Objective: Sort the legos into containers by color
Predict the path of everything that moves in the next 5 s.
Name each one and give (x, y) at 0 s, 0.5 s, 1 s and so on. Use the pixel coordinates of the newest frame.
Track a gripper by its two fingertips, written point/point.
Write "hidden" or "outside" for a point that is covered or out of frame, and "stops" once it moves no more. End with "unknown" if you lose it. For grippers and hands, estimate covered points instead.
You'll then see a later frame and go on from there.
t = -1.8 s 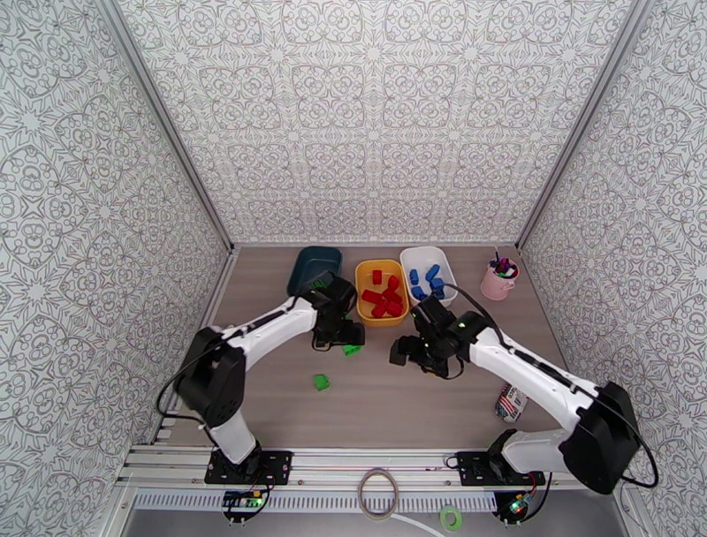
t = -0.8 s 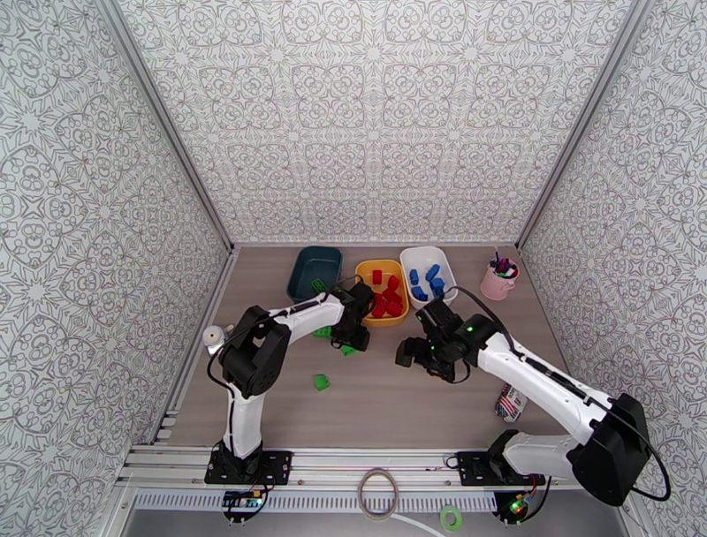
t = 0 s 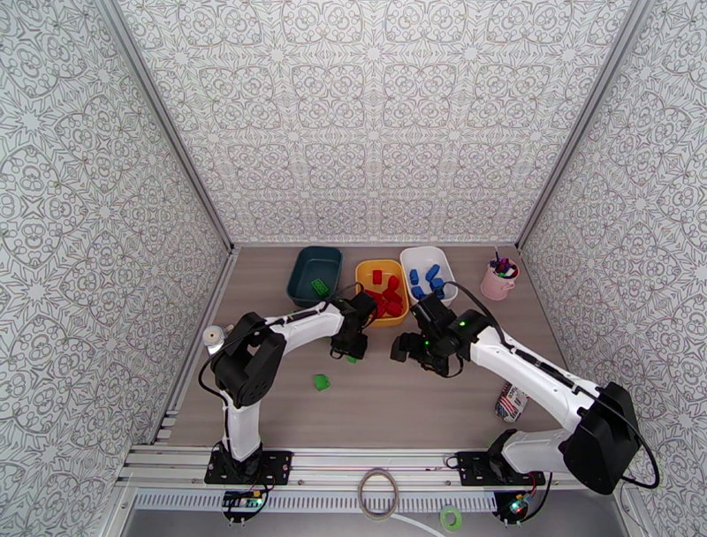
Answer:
green lego brick: (352, 356) (335, 326) (321, 303) hidden (303, 293) hidden hidden hidden hidden hidden (304, 287)
left gripper: (344, 354)/(360, 357) (325, 327)/(341, 326) (309, 301)/(324, 296) (301, 285)/(320, 279) (296, 298)/(325, 291) (298, 329)/(335, 326) (304, 337)/(340, 336) (308, 335)/(338, 335) (314, 333)/(338, 333) (314, 326)/(338, 326) (302, 295)/(324, 291)
right gripper: (397, 358)/(429, 369) (371, 333)/(401, 344) (351, 309)/(379, 320) (354, 298)/(383, 309) (360, 309)/(390, 320) (369, 323)/(400, 335) (376, 332)/(408, 346) (376, 330)/(407, 344) (376, 328)/(407, 342) (370, 328)/(401, 341) (355, 318)/(386, 329)

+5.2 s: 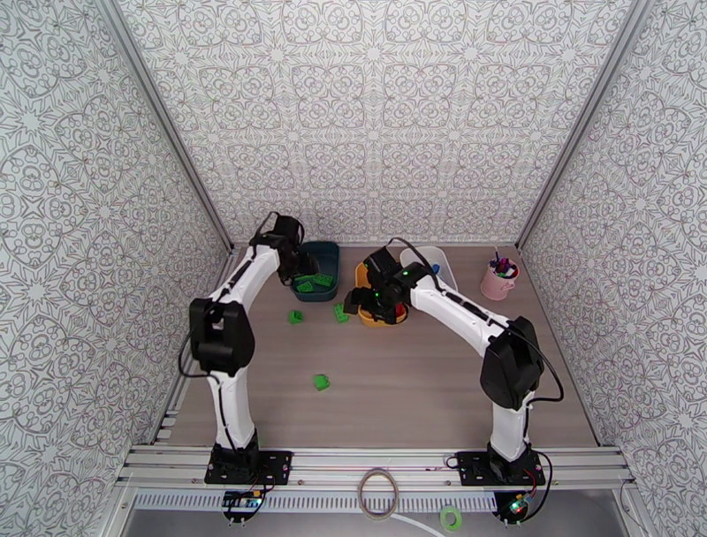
left gripper: (295, 277)/(315, 271) (294, 276)/(322, 269) (292, 319)/(324, 310) (292, 363)/(327, 353) (303, 383)/(332, 375) (312, 390)/(331, 383) (317, 377)/(335, 371) (313, 326)/(328, 318) (308, 293)/(323, 285) (300, 281)/(317, 272) (286, 302)/(311, 290)
right gripper: (348, 310)/(379, 322) (348, 310)/(379, 321) (354, 332)/(387, 339) (361, 356)/(395, 361) (367, 378)/(401, 382) (370, 387)/(404, 390) (368, 386)/(401, 389) (356, 347)/(387, 357) (364, 328)/(394, 341) (367, 318)/(397, 333) (363, 324)/(394, 337)

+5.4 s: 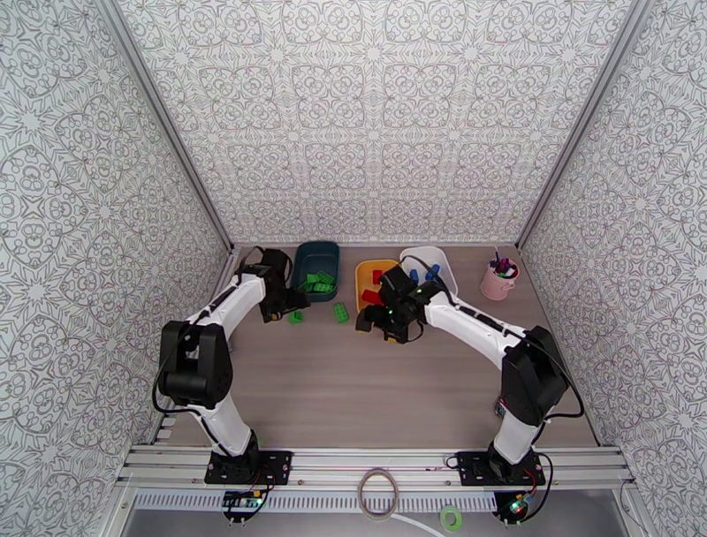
small green lego brick: (295, 317) (295, 317) (294, 318) (292, 316) hidden (309, 288) (315, 287) (318, 286) (318, 286) hidden hidden
left gripper: (275, 318)/(306, 305) (281, 324)/(306, 313) (285, 323)/(302, 316) (283, 322)/(299, 315) (283, 302)/(298, 295) (289, 288)/(314, 274) (270, 309)/(302, 286) (265, 335)/(297, 308) (281, 340)/(312, 319) (308, 326)/(336, 312) (325, 319)/(350, 309)
right gripper: (360, 328)/(391, 340) (352, 327)/(384, 338) (350, 326)/(382, 336) (350, 325)/(381, 335) (352, 327)/(383, 337) (353, 322)/(385, 332) (336, 308)/(368, 314) (325, 310)/(357, 313) (343, 320)/(377, 322) (373, 332)/(407, 334) (387, 340)/(420, 342)

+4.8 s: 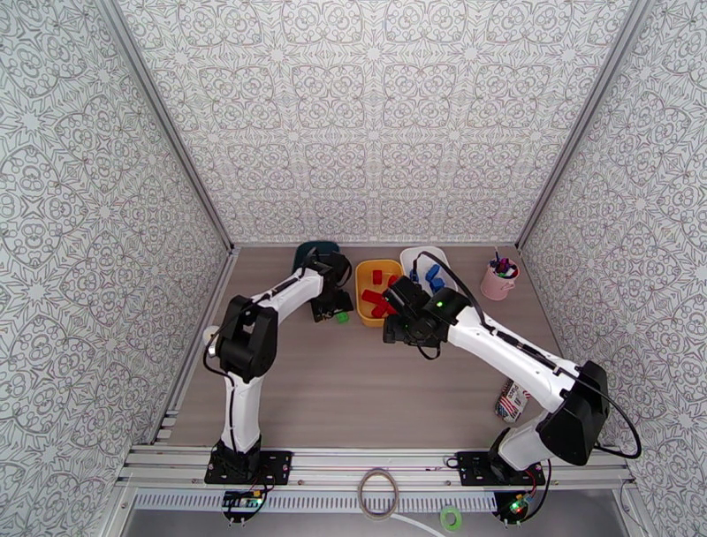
long green lego brick: (340, 313) (340, 314) (338, 315) (333, 309) (327, 304) (324, 289) (322, 269) (322, 260) stops
left gripper: (324, 318)/(350, 308) (327, 319)/(349, 310) (329, 318)/(347, 312) (324, 313)/(341, 307) (318, 308)/(335, 302) (307, 297)/(328, 287) (291, 281)/(321, 264) (255, 281)/(297, 265) (205, 289)/(262, 281) (225, 308)/(272, 301) (231, 313)/(275, 307)
right gripper: (388, 340)/(421, 343) (387, 339)/(420, 341) (383, 337)/(416, 339) (373, 336)/(406, 338) (363, 335)/(396, 336) (361, 328)/(393, 331) (363, 315)/(395, 324) (394, 306)/(434, 314) (444, 298)/(498, 303) (451, 305)/(499, 307) (454, 307)/(499, 308)

